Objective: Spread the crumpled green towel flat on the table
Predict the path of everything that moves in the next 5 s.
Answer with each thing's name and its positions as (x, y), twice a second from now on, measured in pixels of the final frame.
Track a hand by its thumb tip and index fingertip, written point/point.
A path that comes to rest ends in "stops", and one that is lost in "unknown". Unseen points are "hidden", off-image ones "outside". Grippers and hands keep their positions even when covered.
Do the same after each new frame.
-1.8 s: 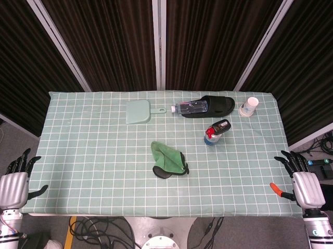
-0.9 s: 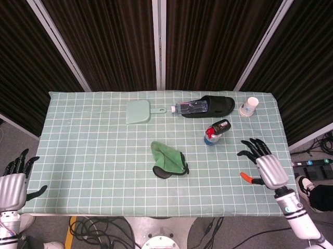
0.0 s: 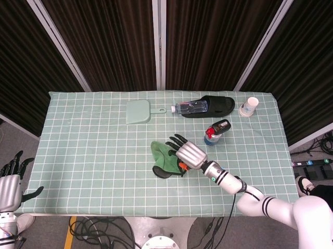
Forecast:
green towel with black trim: (169, 160) (168, 161) (165, 161) (159, 157) (152, 145) (138, 137) (130, 141) (131, 137) (129, 137) (128, 138) (130, 136)
left robot hand: (43, 187)/(34, 159) (44, 187)/(35, 159) (50, 184)/(42, 156) (74, 172)/(70, 145) (106, 159)/(106, 135) (118, 158)/(117, 136) (124, 157)/(121, 141) (126, 153)/(120, 139) (129, 154)/(124, 140) (132, 155)/(128, 141) (136, 155)/(132, 144)
right robot hand: (180, 164)/(170, 155) (179, 166)/(171, 161) (174, 163)/(169, 160) (163, 144)/(159, 141) (151, 124)/(149, 120) (134, 123)/(132, 119) (123, 129)/(121, 126) (113, 130)/(111, 127) (117, 125)/(115, 122) (122, 121)/(119, 117) (124, 119)/(122, 116)

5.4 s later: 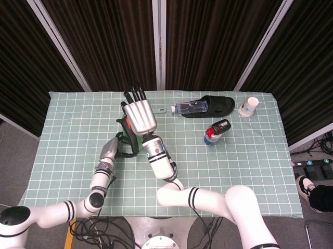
green towel with black trim: (133, 135) (136, 136) (139, 137) (139, 131) (138, 123) (137, 120) (138, 134) (140, 145) (144, 155) (143, 162) (145, 167)
left robot hand: (135, 154)/(131, 143) (133, 153)/(130, 145) (129, 151)/(129, 147) (118, 139)/(116, 135) (105, 125)/(103, 119) (100, 116)/(96, 113) (104, 137)/(100, 135) (109, 156)/(106, 153) (113, 174)/(110, 170) (112, 185)/(108, 182) (112, 193)/(114, 184)
right robot hand: (127, 119)/(125, 115) (135, 122)/(133, 118) (144, 128)/(141, 123) (154, 122)/(151, 118) (161, 115)/(158, 109) (161, 115)/(159, 110) (169, 133)/(166, 128) (174, 151)/(169, 147) (175, 170)/(171, 167) (175, 183)/(171, 179) (177, 188)/(173, 184)

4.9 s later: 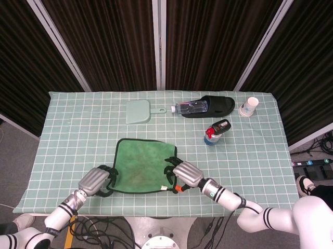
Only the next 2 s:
left robot hand: (112, 191)/(112, 187) (111, 197)/(122, 174) (107, 187)/(114, 163) (84, 171)/(83, 146) (61, 172)/(57, 146)
right robot hand: (176, 187)/(172, 184) (180, 191)/(176, 187) (188, 193)/(176, 165) (225, 172)/(218, 151) (260, 174)/(262, 151)

